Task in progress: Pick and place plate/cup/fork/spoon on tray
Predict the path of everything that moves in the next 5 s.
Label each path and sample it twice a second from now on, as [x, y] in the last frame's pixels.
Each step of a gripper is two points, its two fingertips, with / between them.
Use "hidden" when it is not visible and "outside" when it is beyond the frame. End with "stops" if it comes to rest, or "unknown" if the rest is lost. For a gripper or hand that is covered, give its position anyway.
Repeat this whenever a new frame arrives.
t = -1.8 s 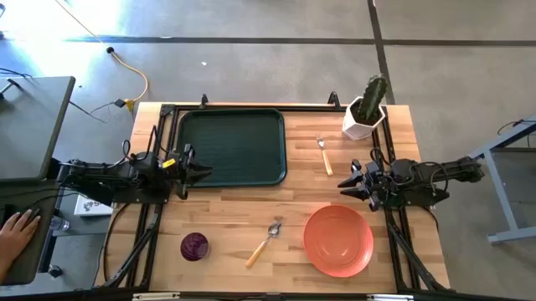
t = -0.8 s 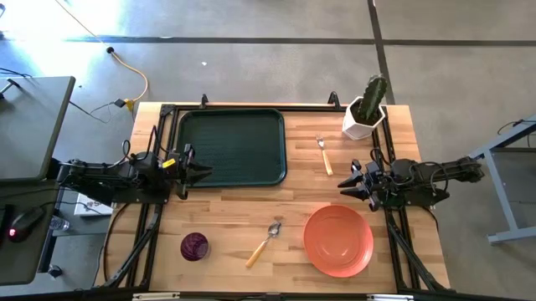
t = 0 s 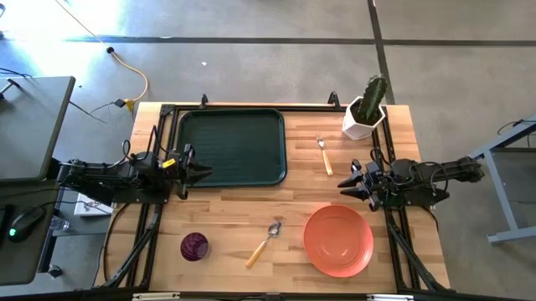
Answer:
robot's left gripper: [212, 169]/[212, 173] [212, 169]/[212, 173] [212, 169]/[212, 173] [212, 162]/[212, 166] [210, 155]/[210, 158] [207, 152]/[207, 155] [207, 152]/[207, 155] [209, 154]/[209, 157] stops
robot's right gripper: [340, 192]/[338, 187] [340, 192]/[338, 187] [340, 192]/[338, 187] [340, 192]/[338, 187] [340, 189]/[338, 185] [349, 161]/[347, 158] [362, 137]/[362, 134] [351, 146]/[354, 144] [340, 159]/[345, 158] [334, 165]/[340, 163] [327, 163]/[337, 159]

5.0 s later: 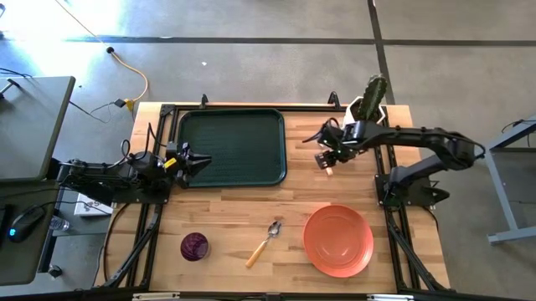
fork with wooden handle: [324, 155] [324, 155] [324, 155] [325, 155] [321, 156] [307, 149] [292, 132] [280, 112] [272, 121] [270, 139] [272, 146]
robot's right gripper: [327, 163]/[337, 159] [322, 161]/[331, 157] [322, 159]/[330, 156] [324, 159]/[326, 158] [323, 160]/[325, 159] [307, 153]/[308, 152] [286, 135]/[287, 135] [273, 116]/[274, 116] [269, 127]/[270, 127] [269, 146]/[270, 146] [271, 151]/[272, 151]

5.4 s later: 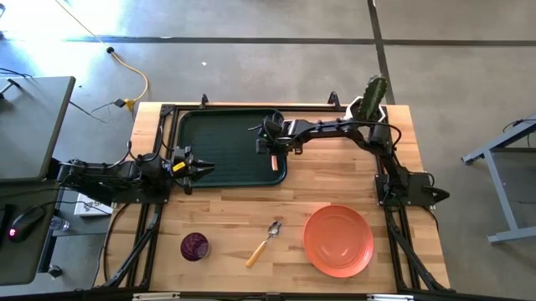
fork with wooden handle: [273, 149] [273, 149] [274, 148] [274, 148] [274, 148] [274, 148] [274, 148] [274, 148] [276, 148] [281, 149] [290, 151]
dark green tray: [231, 147] [231, 147] [231, 147] [231, 147] [231, 147] [231, 147] [231, 147] [231, 147] [233, 147] [238, 149] [247, 151]
robot's left gripper: [214, 166]/[214, 169] [214, 166]/[214, 169] [214, 166]/[214, 169] [214, 166]/[214, 169] [214, 166]/[214, 169] [214, 164]/[214, 167] [212, 156]/[213, 159] stops
robot's right gripper: [271, 154]/[273, 154] [272, 154]/[274, 154] [270, 154]/[275, 154] [271, 151]/[276, 151] [272, 144]/[277, 144] [282, 137]/[287, 136] [286, 139]/[290, 138] [282, 142]/[287, 141] [283, 138]/[288, 137] [287, 140]/[292, 139] [298, 142]/[303, 141]

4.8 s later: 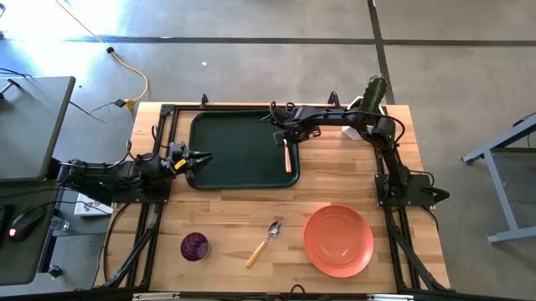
fork with wooden handle: [286, 150] [296, 152] [305, 153] [312, 152] [312, 152] [312, 152] [312, 152] [312, 152] [312, 152] [312, 152] [317, 151]
dark green tray: [243, 150] [254, 154] [263, 155] [269, 155] [269, 155] [269, 155] [269, 155] [269, 155] [269, 155] [271, 154] [274, 151]
robot's left gripper: [211, 154]/[212, 157] [211, 154]/[212, 157] [211, 154]/[212, 157] [211, 154]/[212, 157] [211, 156]/[213, 158] [204, 155]/[206, 157] [205, 165]/[207, 166] [203, 167]/[206, 168] [205, 168]/[208, 168] [210, 166]/[213, 167] [214, 155]/[217, 155]
robot's right gripper: [293, 141]/[298, 140] [305, 143]/[310, 142] [312, 142]/[317, 141] [319, 142]/[323, 140] [315, 137]/[320, 136] [307, 125]/[313, 124] [299, 107]/[304, 107] [303, 98]/[308, 96] [306, 94]/[311, 91] [309, 91]/[313, 88] [309, 90]/[314, 87]

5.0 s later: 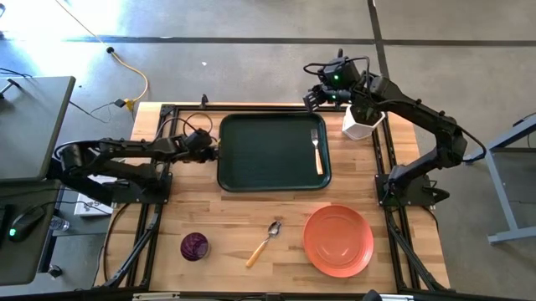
purple cup: [194, 247] [194, 247] [194, 247] [194, 247] [194, 247] [194, 247] [194, 247] [194, 247] [194, 247] [194, 247] [199, 237]
robot's left gripper: [214, 155]/[217, 155] [214, 150]/[216, 150] [217, 141]/[219, 143] [216, 154]/[218, 156] [206, 189]/[206, 192] [187, 218]/[187, 222] [185, 227]/[184, 231] [186, 228]/[186, 232] [188, 229]/[190, 236] [191, 230]/[193, 237] [193, 233]/[193, 233]
robot's right gripper: [309, 90]/[314, 87] [309, 90]/[314, 87] [308, 91]/[313, 89] [301, 105]/[304, 102] [300, 112]/[303, 110] [299, 118]/[303, 116] [301, 123]/[305, 121] stops

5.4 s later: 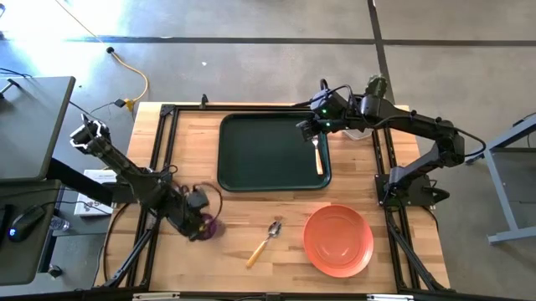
purple cup: [204, 227] [226, 175] [227, 130] [229, 108] [230, 117] [230, 125] stops
robot's left gripper: [203, 216]/[203, 216] [214, 165]/[214, 165] [215, 123]/[215, 123] [219, 101]/[219, 101] [223, 111]/[223, 111] [223, 117]/[224, 117] [223, 117]/[224, 118] [223, 116]/[225, 118] [225, 107]/[229, 110] [216, 106]/[219, 108] [213, 118]/[216, 121]
robot's right gripper: [303, 126]/[308, 124] [306, 122]/[310, 120] [306, 120]/[311, 117] [306, 120]/[311, 117] [306, 120]/[311, 118] [307, 120]/[311, 118] [307, 120]/[311, 118] [307, 120]/[311, 118] [307, 120]/[312, 118] [303, 132]/[307, 130] [314, 160]/[318, 157]

